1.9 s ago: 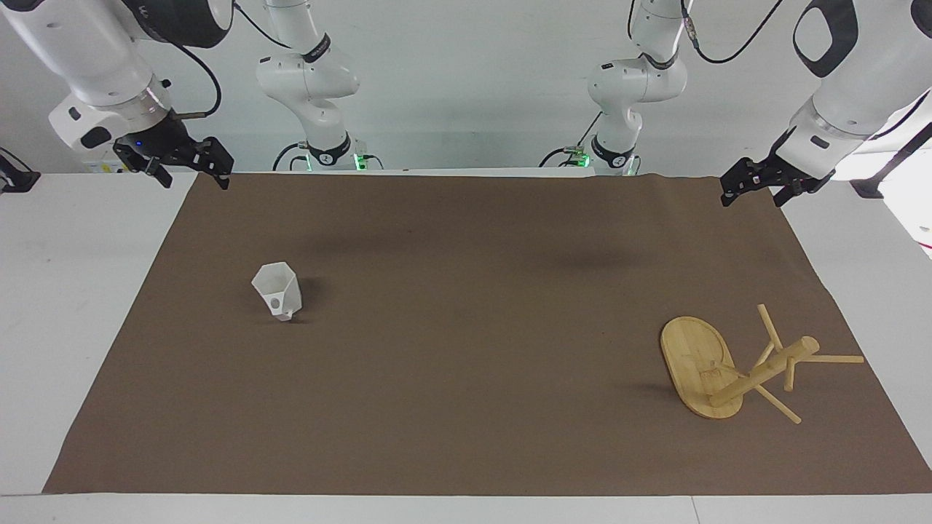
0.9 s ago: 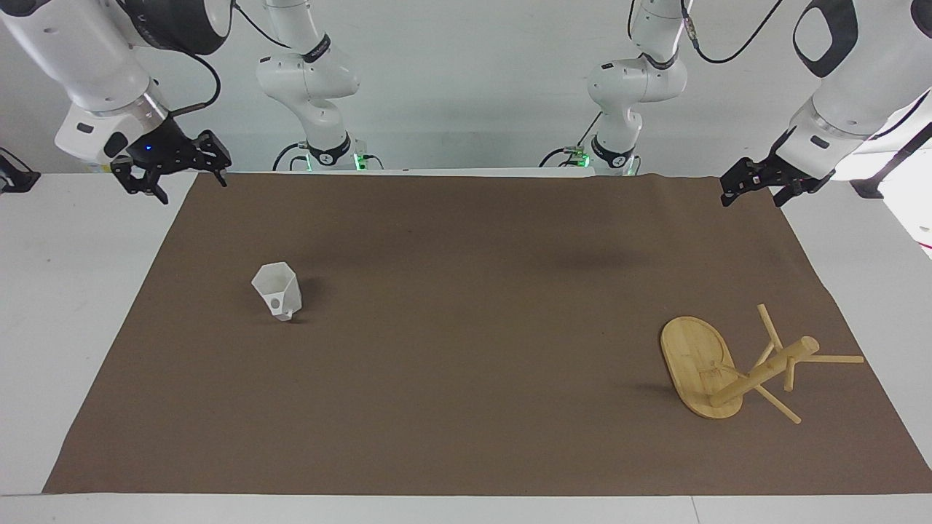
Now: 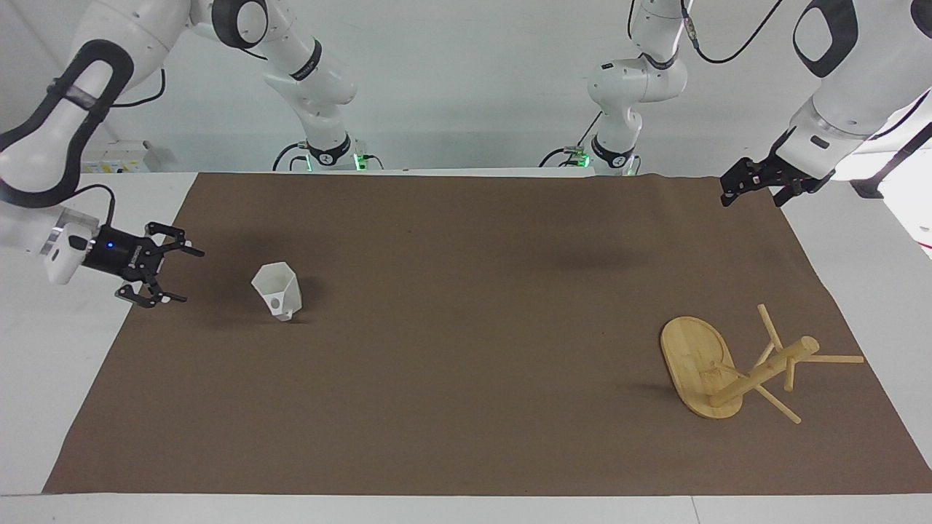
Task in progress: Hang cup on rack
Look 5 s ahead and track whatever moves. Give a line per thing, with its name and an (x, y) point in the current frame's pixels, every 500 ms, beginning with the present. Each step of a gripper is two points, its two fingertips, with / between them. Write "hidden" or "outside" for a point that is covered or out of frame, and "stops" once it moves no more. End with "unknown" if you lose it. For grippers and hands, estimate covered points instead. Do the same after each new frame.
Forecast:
white faceted cup: (278, 291) (278, 291) (278, 291) (278, 291) (279, 291) (281, 291) (289, 289) (346, 298) (456, 304) (524, 293) (543, 283)
robot's left gripper: (728, 201)/(778, 200) (728, 201)/(778, 200) (728, 201)/(778, 200) (728, 201)/(778, 200) (728, 201)/(778, 200) (727, 199)/(776, 198) (728, 199)/(776, 196) (731, 201)/(779, 194) (636, 217)/(676, 201) (577, 242)/(609, 221) (561, 278)/(591, 256)
robot's right gripper: (188, 299)/(203, 258) (221, 305)/(227, 270) (248, 307)/(252, 276) (268, 314)/(272, 282) (283, 315)/(286, 283) (293, 310)/(295, 279) (307, 305)/(307, 280) (355, 322)/(355, 295) (480, 330)/(483, 298) (541, 315)/(545, 285) (554, 304)/(556, 277)

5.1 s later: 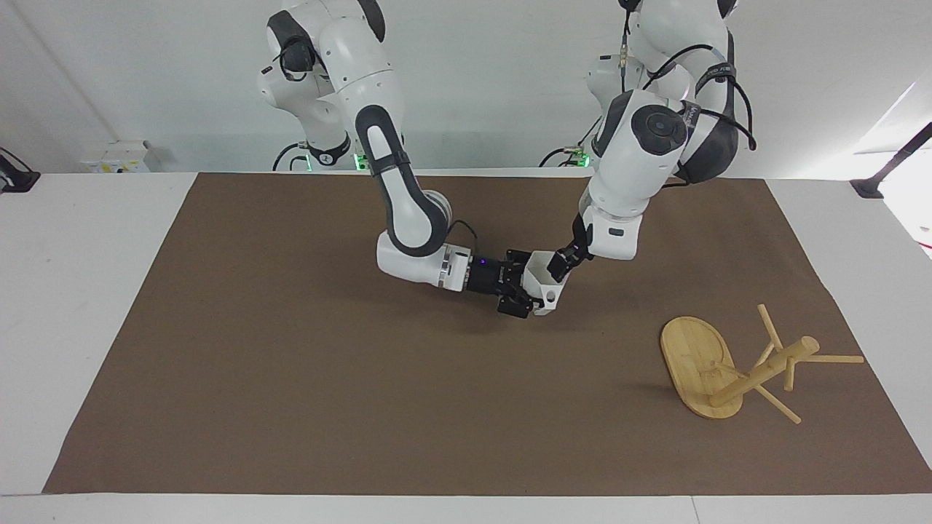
white faceted cup: (543, 282) (545, 282) (540, 285) (537, 292) (565, 306) (640, 332) (653, 338) (684, 349) (687, 353) (704, 362) (713, 368)
robot's left gripper: (559, 278)/(588, 257) (555, 275)/(568, 266) (557, 271)/(559, 269) (549, 275)/(550, 274) (582, 296)/(583, 295) (646, 308)/(646, 308) (665, 319)/(666, 319) (694, 327)/(695, 327) (695, 332)/(695, 331) (710, 338)/(710, 337) (716, 342)/(719, 339)
robot's right gripper: (554, 304)/(555, 277) (553, 305)/(555, 278) (551, 307)/(552, 280) (538, 317)/(541, 282) (442, 338)/(444, 304) (314, 319)/(314, 283) (237, 255)/(254, 212) (200, 220)/(242, 188) (176, 192)/(231, 183) (188, 189)/(242, 188) (174, 186)/(227, 187)

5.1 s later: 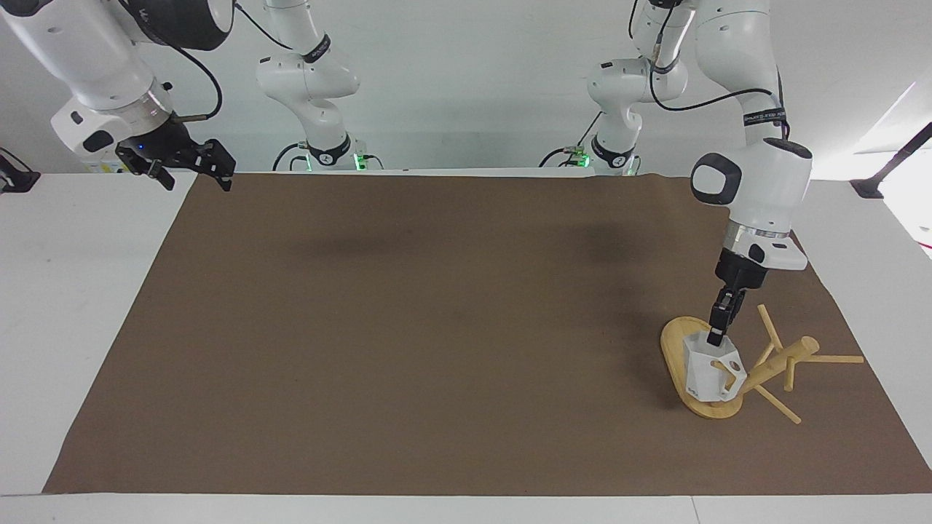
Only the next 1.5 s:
robot's left gripper: (716, 342)/(719, 338) (702, 334)/(717, 317) (717, 275)/(743, 256) (732, 185)/(780, 178)

